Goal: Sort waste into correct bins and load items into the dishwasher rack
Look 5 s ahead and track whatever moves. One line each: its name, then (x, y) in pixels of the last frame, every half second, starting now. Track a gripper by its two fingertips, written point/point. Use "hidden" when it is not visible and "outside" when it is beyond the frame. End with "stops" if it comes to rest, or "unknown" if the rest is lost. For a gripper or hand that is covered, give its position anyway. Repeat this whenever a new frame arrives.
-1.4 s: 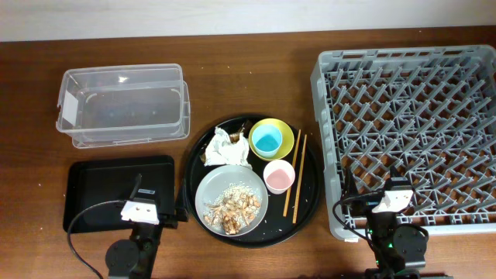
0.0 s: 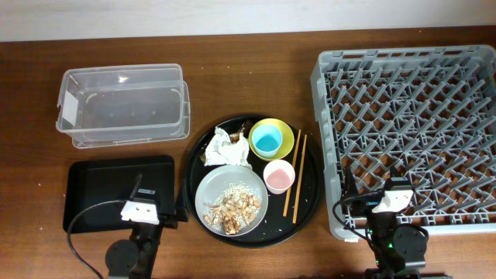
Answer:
robot's left gripper: (142, 175)/(183, 180) (196, 184)/(225, 217) (177, 177)/(213, 203) (180, 158)/(214, 179) (180, 155)/(216, 160) (200, 139)/(237, 148) (207, 137)/(236, 140) (211, 146)/(238, 146) (227, 150)/(227, 150) (201, 116)/(201, 116) (99, 89)/(122, 73)

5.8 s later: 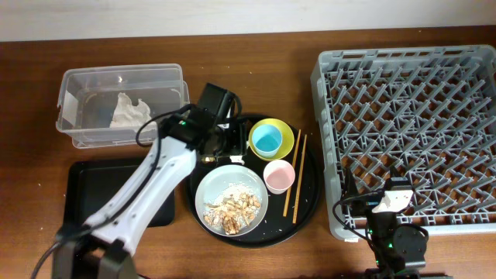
small white tissue scrap: (239, 151) hidden hidden hidden hidden hidden (141, 117) stops
gold foil wrapper: (225, 143) (225, 143) (225, 143) (225, 143) (225, 143) (225, 143) (225, 143) (225, 143) (225, 143) (193, 128) (161, 112)
robot's left gripper: (221, 143)/(245, 142) (225, 154)/(245, 150) (236, 155)/(241, 154) (210, 128)/(210, 128) (112, 110)/(145, 87) (191, 112)/(228, 112) (207, 128)/(239, 139) (216, 135)/(238, 143) (220, 135)/(237, 142) (226, 140)/(232, 143) (165, 95)/(165, 95)

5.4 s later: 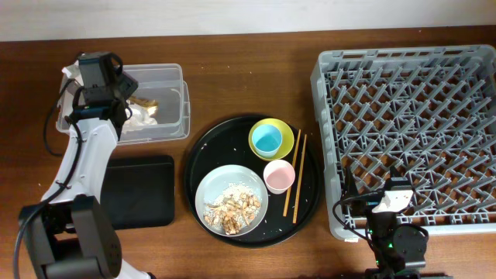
robot's left gripper: (108, 91)/(122, 75) (134, 128)/(157, 107) (99, 164)/(135, 135) stops
robot's right gripper: (349, 169)/(389, 167) (349, 169)/(389, 167) (349, 169)/(389, 167) (349, 169)/(389, 167) (329, 176)/(353, 167) (323, 184)/(347, 168) (250, 192)/(282, 169) (242, 190)/(276, 171) (253, 188)/(271, 180) (259, 182)/(266, 179) (265, 181)/(265, 181)

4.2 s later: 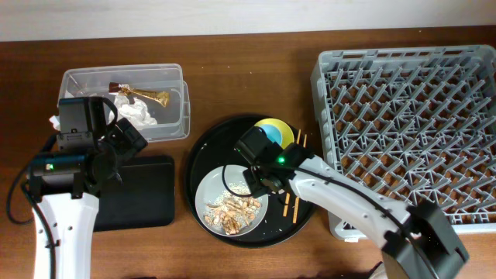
pink cup: (279, 176) (280, 177) (284, 180) (357, 109) (373, 84) (376, 102) (373, 109) (384, 112) (386, 119) (388, 126) (388, 124)
robot's right gripper: (253, 184)/(269, 177) (261, 182)/(265, 180) (270, 184)/(271, 184) (348, 108)/(348, 108) (385, 81)/(385, 81) (387, 95)/(387, 95) (385, 103)/(385, 103) (404, 112)/(406, 116) (422, 96)/(422, 96) (393, 113)/(393, 113) (376, 100)/(376, 100)

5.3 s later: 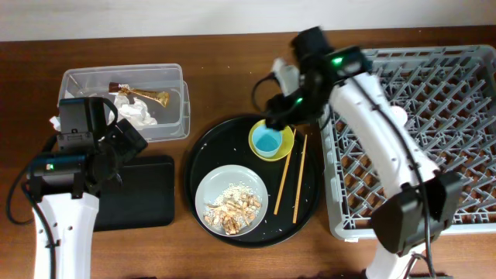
blue cup: (267, 140) (267, 140) (267, 140) (304, 118) (367, 81) (422, 84) (422, 107) (430, 117) stops
robot's right gripper: (268, 124)/(289, 118) (248, 140)/(258, 134) (251, 145)/(256, 142) (253, 145)/(258, 143) (289, 84)/(289, 84) (452, 77)/(452, 77) (423, 102)/(423, 102) (433, 110)/(433, 110) (439, 118)/(439, 118) (430, 112)/(430, 112) (424, 122)/(425, 126)

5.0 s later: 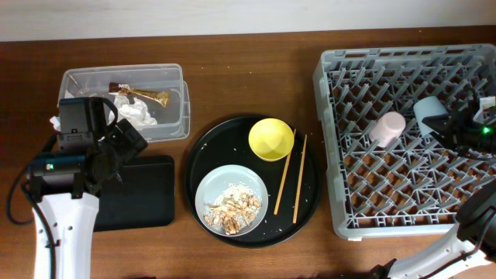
blue cup: (432, 116) (446, 125) (439, 139) stops
yellow bowl: (271, 139) (271, 139) (271, 139) (271, 139) (271, 139) (271, 136) (328, 104) (420, 66) (427, 78) (427, 83) (420, 77)
robot's right gripper: (424, 122)/(425, 126) (444, 132)/(446, 142) (478, 120)/(479, 121) (302, 103)/(317, 102) (239, 135)/(250, 131) (253, 147)/(257, 146) (268, 81)/(268, 81) (435, 58)/(435, 59) (414, 72)/(414, 72) (432, 83)/(432, 83) (416, 63)/(416, 63)

